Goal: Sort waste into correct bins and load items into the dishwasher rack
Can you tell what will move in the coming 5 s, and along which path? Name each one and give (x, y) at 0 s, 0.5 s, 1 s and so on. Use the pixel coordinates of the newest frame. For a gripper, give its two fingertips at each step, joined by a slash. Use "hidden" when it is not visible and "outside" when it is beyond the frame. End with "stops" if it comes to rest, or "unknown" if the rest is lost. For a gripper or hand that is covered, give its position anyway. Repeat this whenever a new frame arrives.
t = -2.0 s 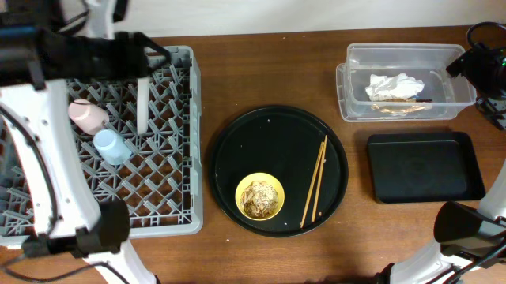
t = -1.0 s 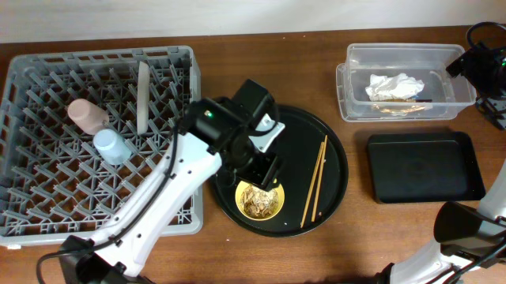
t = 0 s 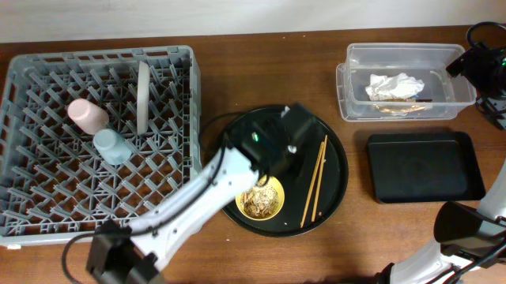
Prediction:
wooden chopstick: (312, 185) (312, 185) (312, 185) (312, 185) (312, 185) (312, 185) (312, 184) (311, 184) (311, 184) (314, 178) (298, 159)
robot's left gripper: (276, 161)/(299, 171) (302, 153)/(322, 165) (304, 162)/(316, 168) (311, 175)/(322, 181) (318, 164)/(330, 170) (298, 165)/(310, 171) (301, 168)/(312, 173) (304, 170)/(316, 175) (304, 174)/(316, 180) (309, 175)/(309, 175) (320, 151)/(320, 151)

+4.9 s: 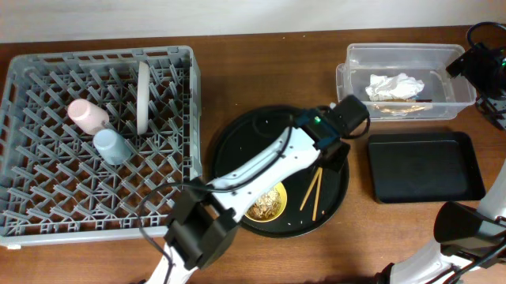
wooden chopstick: (319, 170) (213, 113) (179, 94) (186, 106) (188, 110) stops
wooden chopstick: (319, 177) (319, 177) (319, 177) (319, 177) (319, 177) (319, 177) (319, 177) (319, 177) (321, 164) (323, 150) (220, 104)
yellow bowl: (263, 198) (263, 198) (263, 198) (263, 198) (263, 198) (263, 198) (263, 198) (263, 198) (259, 192) (255, 186) (255, 186)
beige food scraps: (262, 201) (262, 201) (262, 201) (262, 201) (262, 201) (262, 201) (262, 201) (262, 201) (258, 195) (255, 189) (255, 189)
robot's left gripper: (326, 161)/(326, 161) (216, 89)/(216, 89) (174, 77)/(174, 77) (180, 85)/(186, 85) (185, 84)/(201, 83) (290, 130)/(305, 132) (312, 170)/(327, 176) (312, 174)/(326, 180) (321, 180)/(321, 180) (328, 149)/(328, 149) (201, 65)/(201, 65)

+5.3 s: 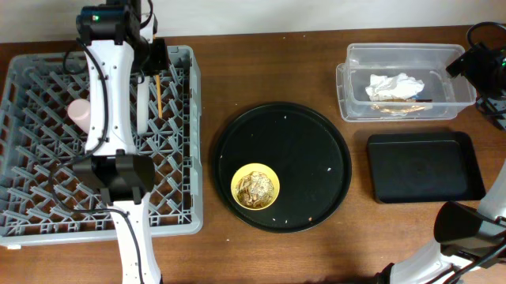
wooden chopstick: (157, 76) (168, 79) (176, 98) (188, 113) stops
robot's left gripper: (160, 68)/(160, 68) (170, 77)/(170, 77) (169, 88)/(175, 87) (171, 86)/(178, 85) (159, 62)/(175, 60) (64, 71)/(109, 47) (39, 79)/(82, 48) stops
robot's right gripper: (451, 76)/(484, 113) (451, 76)/(484, 113) (451, 76)/(484, 113) (451, 76)/(484, 113) (451, 76)/(484, 113) (451, 76)/(484, 113) (439, 71)/(469, 108) (276, 113)/(319, 115) (206, 170)/(250, 151) (221, 200)/(242, 190) (226, 204)/(240, 197)

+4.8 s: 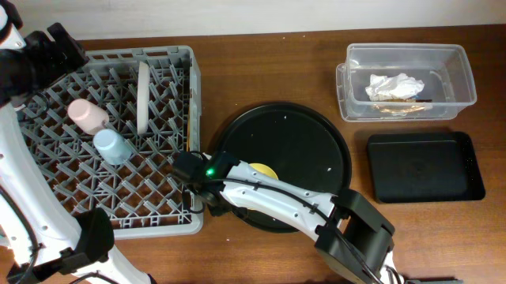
yellow bowl: (255, 186) (255, 186) (255, 186) (255, 186) (257, 188) (298, 163) (338, 137) (405, 143) (435, 140) stops
beige food scraps: hidden hidden hidden hidden hidden hidden (337, 137) (406, 142) (441, 142) (438, 154) (435, 165)
robot's right gripper: (226, 203)/(243, 196) (234, 199)/(240, 197) (236, 199)/(238, 198) (236, 199)/(238, 198) (238, 199)/(238, 199) (255, 178)/(255, 178) (316, 130)/(316, 130) (393, 124)/(393, 124) (440, 122)/(440, 122) (450, 135)/(450, 135) (454, 127)/(454, 127)

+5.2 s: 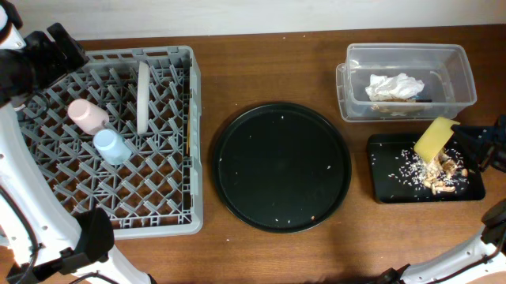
yellow bowl: (435, 140) (432, 142) (431, 143) (433, 138) (424, 134) (377, 121) (297, 151) (266, 163) (251, 170) stops
robot's right gripper: (453, 128)/(453, 128) (453, 132)/(453, 132) (452, 131)/(452, 131) (455, 127)/(455, 127) (454, 127)/(453, 127) (374, 108)/(374, 108) (279, 147)/(279, 147) (236, 171)/(240, 170) (259, 135)/(301, 133) (402, 83)/(444, 102) (437, 87)/(477, 112)

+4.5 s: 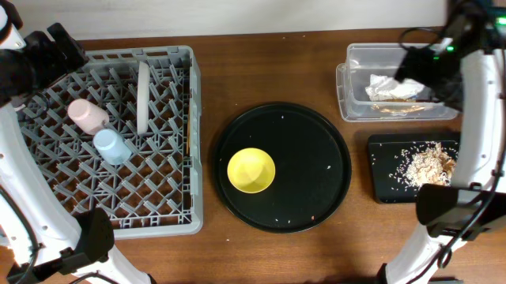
yellow bowl: (251, 170) (251, 170) (251, 170) (251, 170) (251, 170) (254, 171) (256, 172) (157, 150) (98, 138) (100, 143) (107, 156)
robot's left gripper: (38, 79)/(81, 49) (47, 77)/(88, 46) (195, 79)/(233, 71) (252, 128)/(293, 139) (259, 172)/(293, 186) (269, 187)/(277, 190) (279, 177)/(279, 177) (168, 97)/(168, 97) (88, 125)/(88, 125) (94, 131)/(94, 131) (101, 146)/(101, 146)
robot's right gripper: (402, 83)/(444, 102) (437, 87)/(477, 112) stops

